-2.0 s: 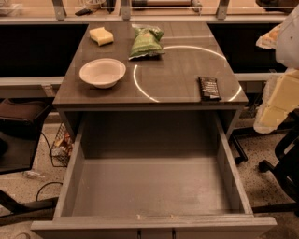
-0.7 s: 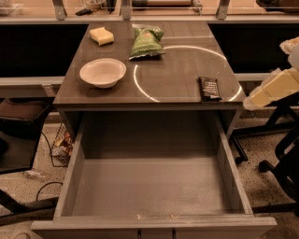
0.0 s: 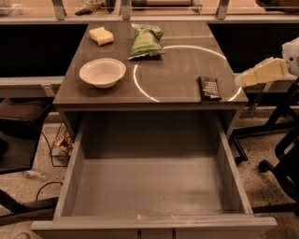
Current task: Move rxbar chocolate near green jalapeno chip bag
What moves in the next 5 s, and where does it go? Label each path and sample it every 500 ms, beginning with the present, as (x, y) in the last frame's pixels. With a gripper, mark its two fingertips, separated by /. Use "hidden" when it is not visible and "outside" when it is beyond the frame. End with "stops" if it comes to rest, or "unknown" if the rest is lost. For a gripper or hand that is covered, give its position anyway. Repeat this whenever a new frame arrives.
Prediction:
robot gripper with yellow fingers: (237, 82)/(285, 48) (230, 76)/(277, 56) (224, 72)/(270, 58) (218, 74)/(264, 63) (205, 82)/(249, 72) (195, 88)/(239, 79) (192, 90)/(235, 82) (190, 90)/(234, 83) (190, 91)/(233, 86) (191, 93)/(234, 88) (193, 93)/(232, 88)

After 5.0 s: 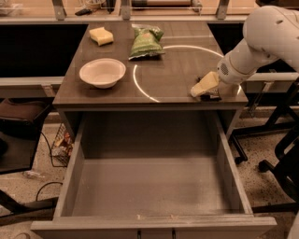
black rxbar chocolate bar: (209, 89) (214, 87) (216, 87) (217, 87) (214, 67) (207, 40) (192, 21) (184, 16) (184, 12) (188, 16) (190, 24)
robot gripper with yellow fingers: (193, 93)/(232, 88) (203, 89)/(226, 85) (207, 88)/(224, 84) (207, 89)/(225, 85) (205, 69)/(223, 65) (198, 42)/(215, 37) (184, 23)/(200, 18) (175, 18)/(191, 13) (175, 14)/(191, 9) (179, 17)/(195, 14) (181, 26)/(196, 23)

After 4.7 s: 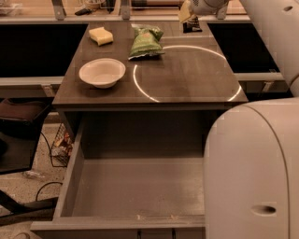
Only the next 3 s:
black rxbar chocolate bar: (190, 19) (190, 27) (187, 30) (185, 30) (182, 30) (177, 35) (169, 46)
robot gripper with yellow fingers: (181, 20)/(197, 18) (181, 29)/(196, 26) (179, 32)/(194, 29) (177, 32)/(192, 29) (174, 33)/(189, 30) (170, 33)/(190, 30) (162, 34)/(199, 31)

